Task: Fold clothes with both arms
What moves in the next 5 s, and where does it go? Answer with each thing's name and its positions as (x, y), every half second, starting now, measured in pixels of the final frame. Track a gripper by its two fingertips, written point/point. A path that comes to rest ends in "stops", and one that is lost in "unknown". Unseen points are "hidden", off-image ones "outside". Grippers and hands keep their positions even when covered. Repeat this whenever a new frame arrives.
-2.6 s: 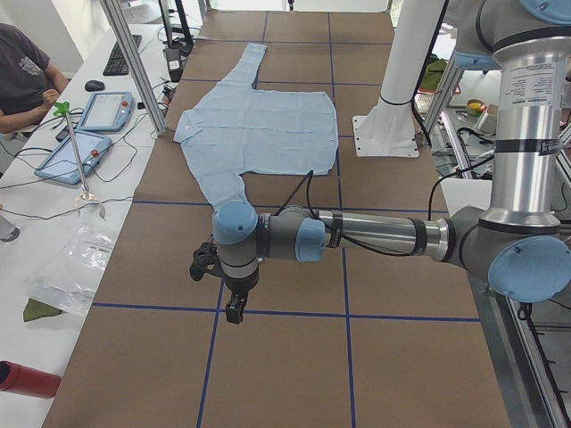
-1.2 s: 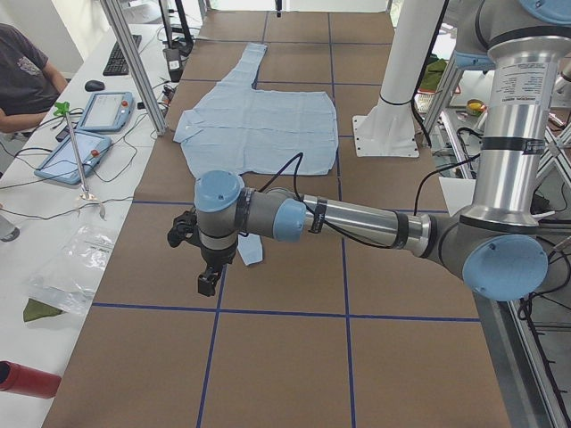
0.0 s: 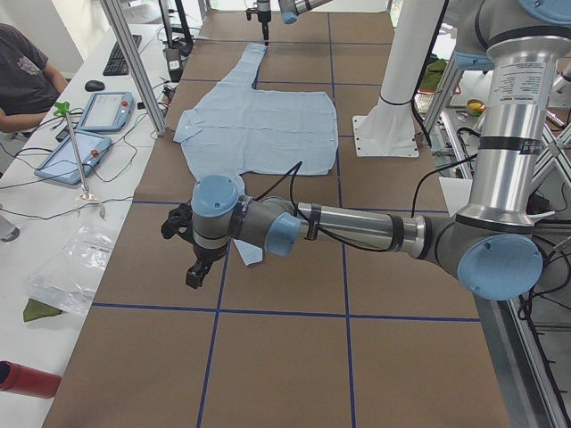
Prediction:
robot's right gripper: (267, 46)/(266, 40) (264, 47)/(263, 41) (264, 47)/(263, 42) (265, 49)/(264, 43) (266, 49)/(265, 44) (266, 48)/(265, 46) (264, 47)/(263, 46) (259, 45)/(259, 45) (252, 44)/(252, 44) (238, 48)/(238, 48) (223, 64)/(223, 63)

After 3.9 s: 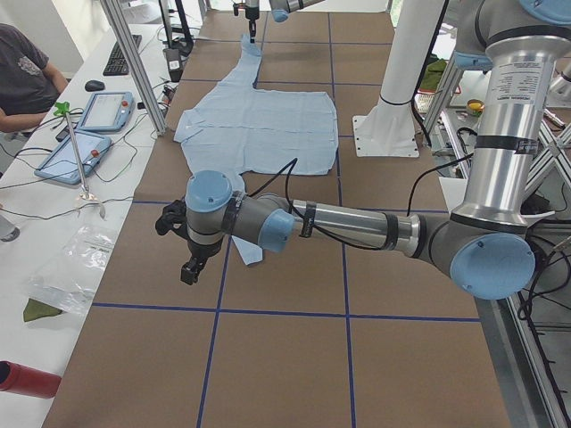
robot's left gripper: (194, 279)/(213, 252) (194, 282)/(213, 254) (195, 283)/(213, 256) (195, 287)/(213, 259) (195, 289)/(213, 261) (194, 290)/(212, 262) (194, 291)/(212, 262) (198, 285)/(207, 254) (235, 275)/(235, 246) (272, 252)/(265, 227) (274, 256)/(267, 236)
robot's right gripper: (253, 44)/(253, 44) (240, 47)/(240, 47) (225, 62)/(225, 62) (218, 78)/(218, 78) (221, 103)/(221, 103) (224, 120)/(224, 119) (230, 134)/(227, 124) (232, 120)/(230, 109) (238, 92)/(238, 81) (247, 66)/(245, 55) (250, 59)/(249, 49)

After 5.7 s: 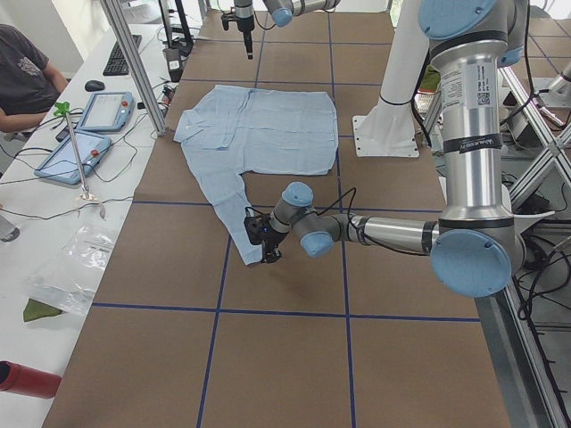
robot's left gripper: (262, 262)/(257, 245) (261, 263)/(257, 248) (261, 262)/(257, 250) (260, 260)/(257, 251) (260, 261)/(257, 251) (261, 262)/(258, 253) (259, 257)/(259, 256) (257, 245)/(257, 245) (242, 211)/(242, 211) (223, 160)/(223, 160) (214, 113)/(214, 113)

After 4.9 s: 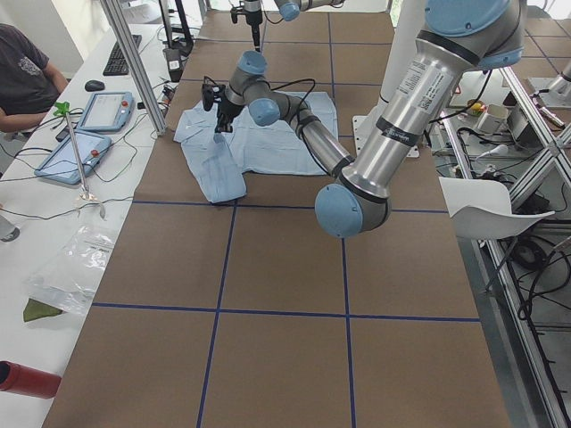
robot's left gripper: (216, 123)/(216, 123) (211, 93)/(211, 93) (222, 85)/(222, 84) (234, 80)/(234, 80) (245, 86)/(245, 86) (253, 93)/(253, 93) (251, 95)/(251, 95) (258, 90)/(258, 84) (260, 101)/(259, 83) (265, 106)/(264, 87) (277, 115)/(278, 96)
robot's right gripper: (259, 52)/(258, 43) (259, 51)/(259, 41) (260, 50)/(260, 41) (261, 50)/(260, 41) (262, 51)/(261, 41) (262, 51)/(262, 41) (262, 51)/(262, 41) (261, 51)/(261, 41) (261, 50)/(261, 40) (271, 50)/(271, 41) (293, 64)/(293, 58)

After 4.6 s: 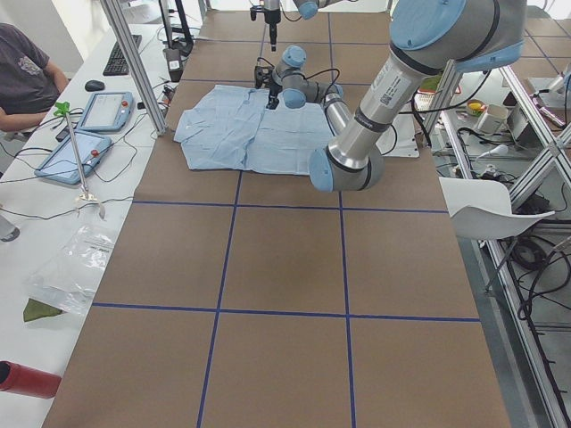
robot's left gripper: (268, 108)/(267, 89) (279, 116)/(279, 97) (280, 118)/(280, 99) stops
robot's right gripper: (275, 52)/(275, 44) (297, 67)/(298, 61) (315, 83)/(315, 76) (322, 93)/(322, 85) (322, 98)/(323, 89) (324, 97)/(324, 89) stops

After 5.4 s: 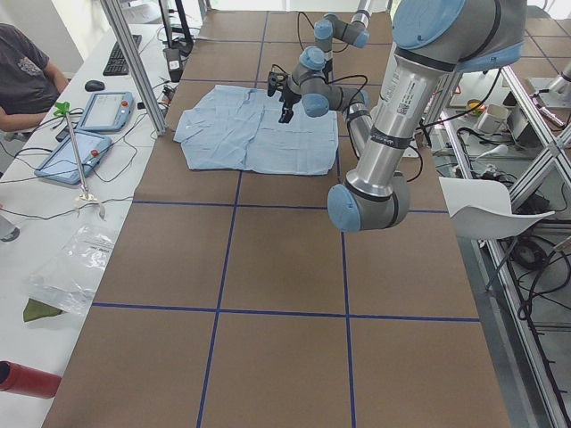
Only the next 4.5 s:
robot's left gripper: (280, 122)/(281, 103) (284, 136)/(284, 117) (310, 161)/(305, 141) (327, 170)/(321, 154) (329, 173)/(323, 160) (328, 176)/(323, 165) (327, 175)/(324, 168) (327, 174)/(324, 169) (326, 173)/(325, 171) (326, 167)/(326, 167)

